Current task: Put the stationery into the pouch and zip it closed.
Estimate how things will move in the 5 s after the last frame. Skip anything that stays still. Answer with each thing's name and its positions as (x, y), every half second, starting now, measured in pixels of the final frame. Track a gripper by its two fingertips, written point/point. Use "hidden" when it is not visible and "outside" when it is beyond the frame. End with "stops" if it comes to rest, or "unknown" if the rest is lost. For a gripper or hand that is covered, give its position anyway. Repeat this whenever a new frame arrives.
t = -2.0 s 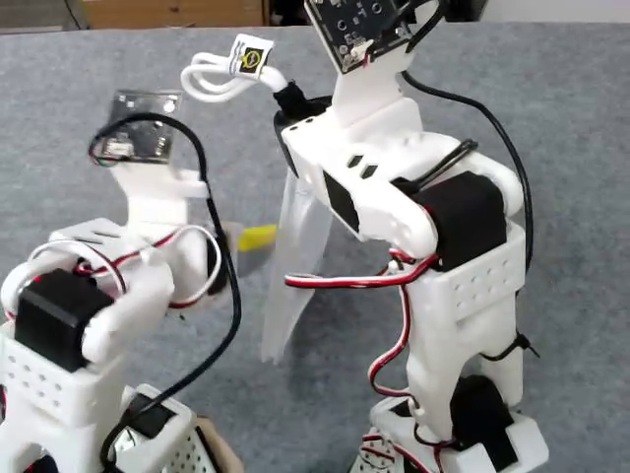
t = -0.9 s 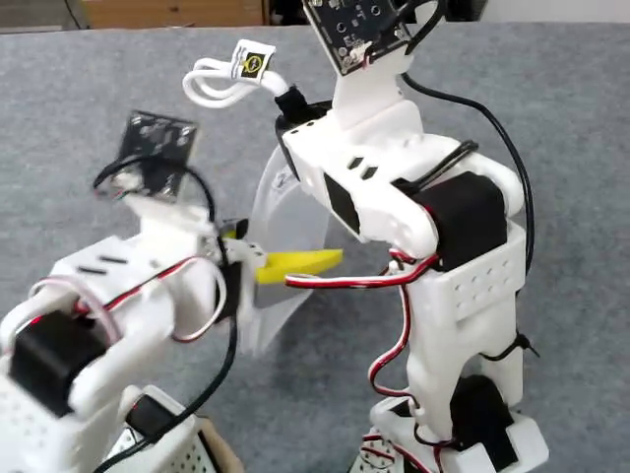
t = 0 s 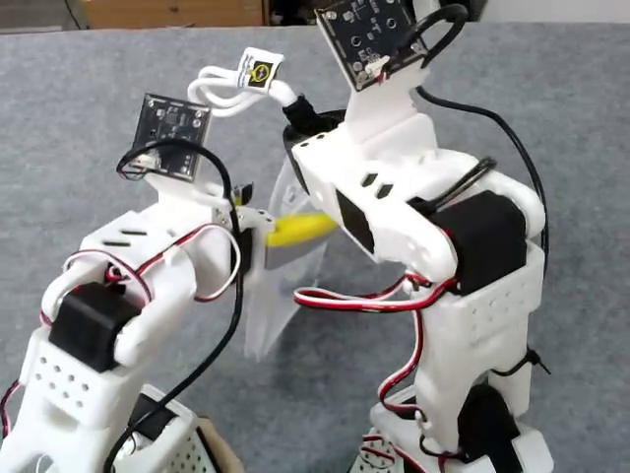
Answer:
translucent zip pouch: (285, 243) (283, 239) (281, 234) (279, 230) (269, 242) (255, 259) (239, 273) (231, 274) (227, 273) (232, 261) (239, 246)
left gripper: (338, 219)/(253, 186) (322, 207)/(261, 185) (305, 196)/(269, 183) (289, 184)/(277, 181) (281, 183)/(275, 182) (279, 183)/(273, 182) (274, 177)/(268, 177) (270, 171)/(262, 171) (266, 169)/(258, 169) (261, 160)/(252, 161) (255, 150)/(245, 151)
right gripper: (309, 140)/(319, 134) (308, 141)/(318, 135) (308, 142)/(318, 136) (307, 143)/(317, 137) (316, 130)/(325, 124) (330, 114)/(340, 108) (330, 108)/(340, 103) (333, 112)/(343, 107) (344, 110)/(354, 106) (361, 112)/(371, 108) (379, 114)/(389, 111)

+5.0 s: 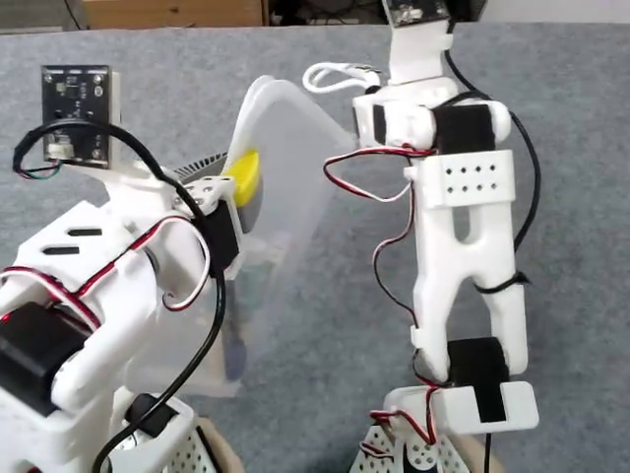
translucent zip pouch: (239, 246) (254, 235) (286, 226) (326, 221) (345, 222) stops
left gripper: (255, 150)/(245, 151) (267, 148)/(257, 149) (275, 146)/(251, 148) (288, 148)/(235, 153) (308, 168)/(223, 174) (268, 193)/(214, 190) (221, 207)/(193, 204) (186, 224)/(173, 225) (185, 263)/(172, 263) (170, 289)/(159, 289) (162, 294)/(152, 296)
right gripper: (379, 114)/(389, 111) (409, 111)/(419, 109) (443, 124)/(454, 122) (467, 147)/(482, 146) (446, 170)/(472, 168) (419, 177)/(453, 176) (426, 178)/(455, 177) (450, 206)/(472, 205) (461, 256)/(478, 256) (454, 280)/(467, 280) (445, 298)/(456, 298)

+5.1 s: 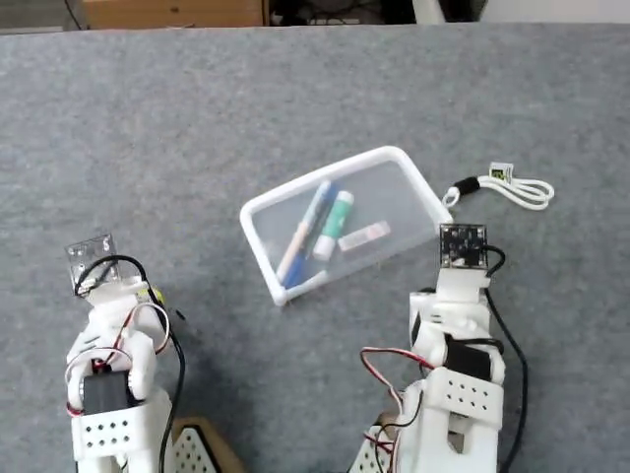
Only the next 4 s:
left gripper: (161, 295)/(152, 297) (164, 302)/(154, 304) (157, 321)/(149, 323) (155, 329)/(147, 330) stops
right gripper: (443, 302)/(454, 302) (443, 302)/(454, 302) (440, 321)/(450, 321) (439, 330)/(448, 330) stops

